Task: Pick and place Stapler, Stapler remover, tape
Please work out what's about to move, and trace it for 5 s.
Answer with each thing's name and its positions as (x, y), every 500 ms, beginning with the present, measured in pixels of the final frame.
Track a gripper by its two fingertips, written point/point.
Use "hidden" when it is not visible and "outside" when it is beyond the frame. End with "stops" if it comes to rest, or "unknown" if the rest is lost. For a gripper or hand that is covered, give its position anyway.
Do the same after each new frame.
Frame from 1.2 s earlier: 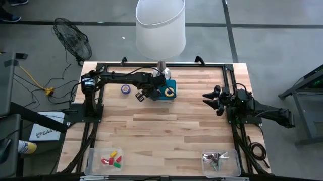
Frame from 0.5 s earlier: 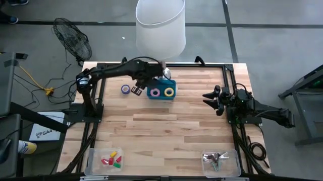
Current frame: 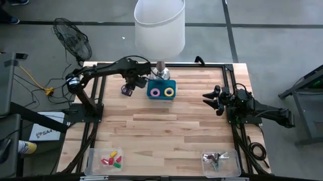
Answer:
purple tape roll: (126, 89) (126, 89) (126, 89) hidden hidden hidden hidden hidden hidden (151, 87) (156, 85)
robot's left gripper: (134, 83)/(133, 87) (131, 88)/(130, 91) (129, 89)/(129, 95) (128, 88)/(129, 94) (125, 85)/(126, 91) (123, 88)/(124, 94) (123, 91)/(124, 96) (124, 95)/(124, 96) (131, 93)/(131, 94) (147, 90)/(147, 91) (160, 88)/(160, 89)

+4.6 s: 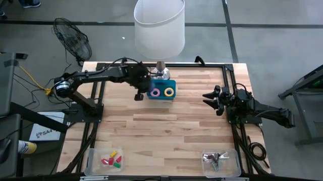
purple tape roll: (151, 87) (158, 85) (164, 83) (167, 83) (167, 84) stops
robot's left gripper: (150, 90)/(150, 91) (162, 86)/(162, 88) (167, 85)/(167, 87) (166, 86)/(166, 87) (163, 84)/(164, 86) (163, 84)/(164, 88) (164, 85)/(165, 89) (164, 86)/(164, 91) (143, 91)/(143, 96) (127, 92)/(127, 97) (125, 93)/(125, 98)

